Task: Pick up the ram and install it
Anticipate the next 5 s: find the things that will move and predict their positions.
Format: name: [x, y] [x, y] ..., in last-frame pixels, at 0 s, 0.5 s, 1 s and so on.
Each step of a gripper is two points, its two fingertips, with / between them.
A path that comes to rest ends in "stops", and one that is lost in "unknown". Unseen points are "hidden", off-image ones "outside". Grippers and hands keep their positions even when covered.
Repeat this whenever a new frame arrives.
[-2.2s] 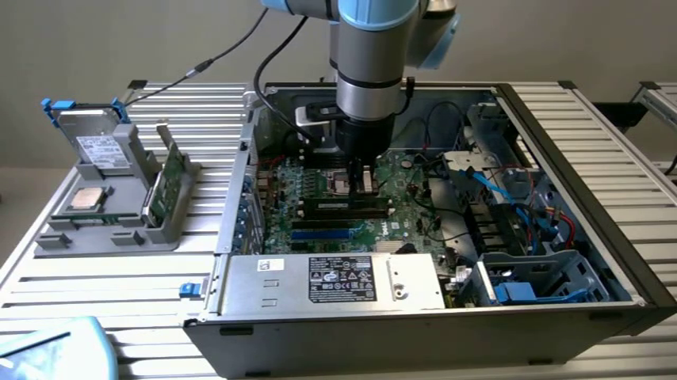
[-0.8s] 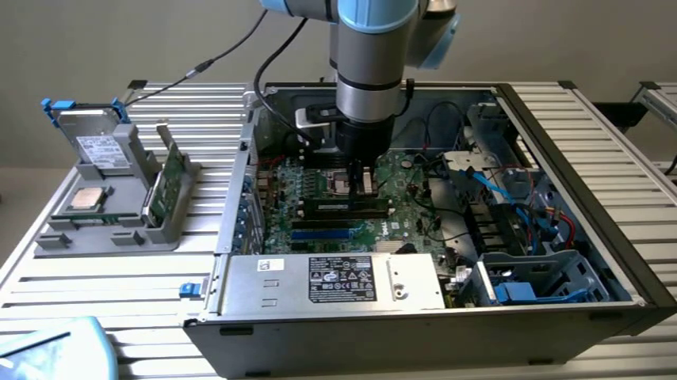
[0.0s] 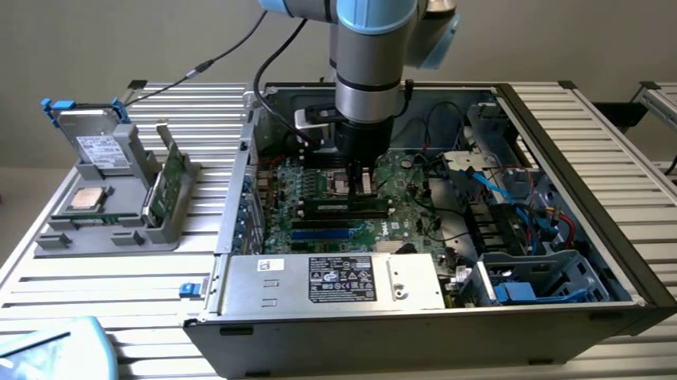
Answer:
gripper: [354, 205]/[355, 207] [354, 205]/[355, 207] [354, 205]/[355, 207] [354, 205]/[355, 207] [354, 205]/[355, 207] [354, 206]/[355, 208] [354, 206]/[355, 208] [354, 206]/[355, 208] [354, 203]/[355, 211] [353, 197]/[356, 214] [351, 191]/[355, 207]

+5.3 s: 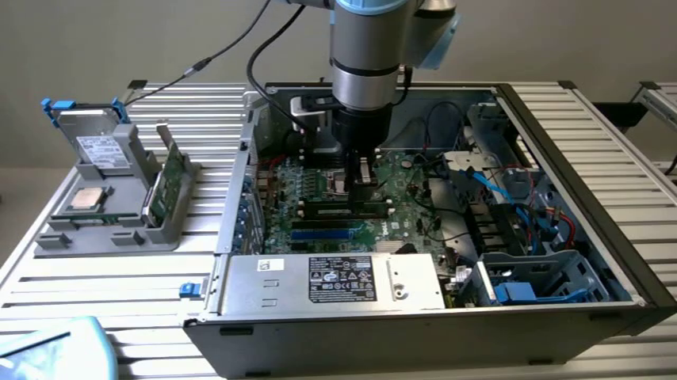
gripper: [351, 190]/[355, 207] [352, 196]/[354, 202] [353, 199]/[353, 199] [353, 199]/[353, 199] [353, 199]/[353, 199] [353, 199]/[353, 199] [361, 198]/[361, 199] [367, 198]/[367, 199] stops

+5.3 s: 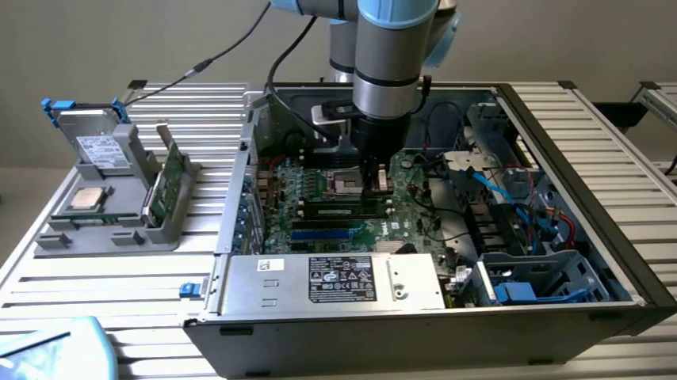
gripper: [368, 204]/[368, 204] [368, 204]/[368, 204] [368, 201]/[368, 202] [363, 202]/[363, 202] [356, 202]/[356, 202] [349, 202]/[349, 202] [346, 202]/[346, 203] [346, 204]/[346, 205] [346, 206]/[346, 207] [347, 203]/[347, 203] [349, 198]/[349, 198]

